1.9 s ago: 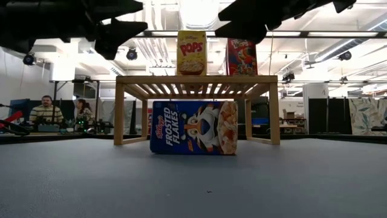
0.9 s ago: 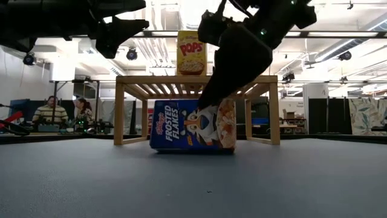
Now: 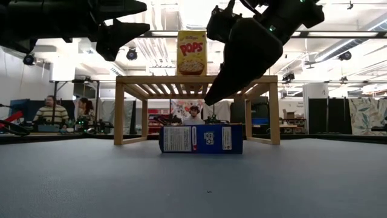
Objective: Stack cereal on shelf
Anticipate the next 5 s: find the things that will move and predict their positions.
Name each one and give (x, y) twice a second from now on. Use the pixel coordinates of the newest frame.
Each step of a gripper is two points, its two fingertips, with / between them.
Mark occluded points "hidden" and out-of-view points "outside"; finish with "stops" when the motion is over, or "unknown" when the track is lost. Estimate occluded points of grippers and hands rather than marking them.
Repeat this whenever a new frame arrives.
robot's right gripper: (206, 99)/(207, 102) (210, 107)/(212, 108) (208, 103)/(210, 100) (212, 120)/(214, 114) (213, 124)/(214, 118) (214, 124)/(214, 118) (217, 134)/(215, 128) (217, 135)/(214, 129) (209, 126)/(209, 121) (206, 123)/(208, 117) (213, 130)/(214, 124)

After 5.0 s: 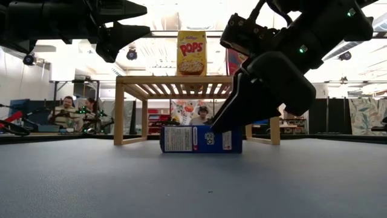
robot's left gripper: (149, 28)/(146, 11) (149, 28)/(146, 11) (149, 28)/(146, 11) (149, 28)/(146, 11) (149, 28)/(146, 11) (149, 28)/(146, 11) (149, 28)/(146, 11) (149, 28)/(146, 11) (149, 28)/(146, 11) (149, 38)/(145, 22) (149, 38)/(145, 22)
robot's right gripper: (213, 130)/(214, 124) (213, 131)/(215, 124) (217, 132)/(218, 126) (220, 135)/(221, 129) (209, 127)/(211, 120) (207, 128)/(209, 121) (209, 133)/(212, 126) (216, 139)/(218, 132) (216, 140)/(218, 133) (205, 122)/(206, 114) (210, 116)/(206, 116)

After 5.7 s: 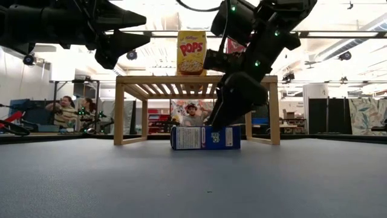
blue Frosted Flakes cereal box: (205, 137) (204, 138) (201, 139) (201, 139) (200, 139) (200, 139) (200, 139) (198, 135) (194, 119) (194, 100) (197, 80)
robot's left gripper: (149, 38)/(145, 22) (149, 38)/(145, 22) (149, 38)/(145, 22) (149, 38)/(145, 22) (149, 38)/(145, 22) (149, 38)/(145, 22) (149, 38)/(145, 22) (149, 38)/(145, 22) (149, 36)/(145, 20) (150, 32)/(146, 16) (159, 21)/(156, 3)
robot's right gripper: (211, 127)/(210, 122) (216, 127)/(212, 125) (208, 109)/(203, 110) (213, 118)/(208, 119) (213, 117)/(207, 121) (216, 147)/(210, 142) (215, 146)/(210, 142) (214, 144)/(209, 140) (210, 126)/(206, 125) (206, 116)/(203, 118) (203, 97)/(202, 99)

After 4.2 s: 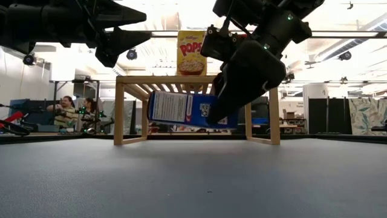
blue Frosted Flakes cereal box: (193, 112) (195, 92) (198, 72) (201, 55) (207, 42) (209, 34) (211, 27) (211, 25) (209, 23) (210, 27) (210, 32)
robot's left gripper: (149, 35)/(145, 18) (154, 21)/(150, 2) (157, 16)/outside (153, 23)/(152, 4) (155, 21)/(153, 1) (159, 34)/(161, 7) (162, 29)/outside (165, 28)/outside (186, 22)/outside (177, 42)/(189, 10) (185, 41)/(199, 10)
robot's right gripper: (208, 118)/(204, 120) (202, 113)/(202, 113) (206, 83)/(206, 86) (210, 60)/(217, 59) (217, 51)/(223, 51) (216, 46)/(223, 47) (218, 37)/(225, 40) (217, 36)/(224, 39) (215, 34)/(223, 38) (212, 42)/(223, 43) (212, 41)/(224, 43)

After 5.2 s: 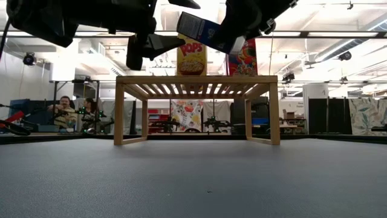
blue Frosted Flakes cereal box: (211, 33) (209, 36) (206, 39) (200, 40) (171, 30) (143, 19) (120, 8) (118, 7) (131, 26) (143, 39) (155, 47)
robot's left gripper: (184, 39)/(198, 8) (188, 44)/(199, 11) (187, 48)/(200, 18) (188, 46)/(198, 24) (189, 43)/(198, 26) (154, 10)/outside outside outside (133, 14)/(132, 8) (148, 27)/(147, 22) (159, 36)/(158, 31)
robot's right gripper: (213, 43)/(225, 45) (212, 42)/(224, 44) (208, 51)/(221, 52) (206, 52)/(218, 52) (202, 48)/(215, 50) outside/(227, 9) outside/(231, 8) (229, 5)/(233, 15) (230, 10)/(234, 17) (227, 16)/(232, 21) (230, 22)/(234, 24)

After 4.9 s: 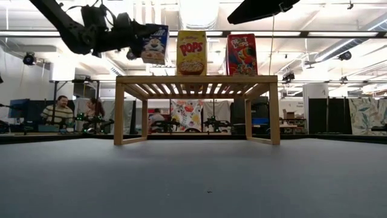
blue Frosted Flakes cereal box: (155, 44) (160, 62) (161, 68) (161, 71) (160, 67) stops
robot's left gripper: (159, 33)/(158, 28) (163, 52)/(162, 46) (164, 60)/(163, 54) (163, 65)/(163, 59) (162, 61)/(162, 55) (162, 56)/(161, 52) (162, 61)/(161, 57) (161, 62)/(161, 58) (162, 62)/(160, 58) (159, 59)/(157, 53) (139, 39)/(135, 32)

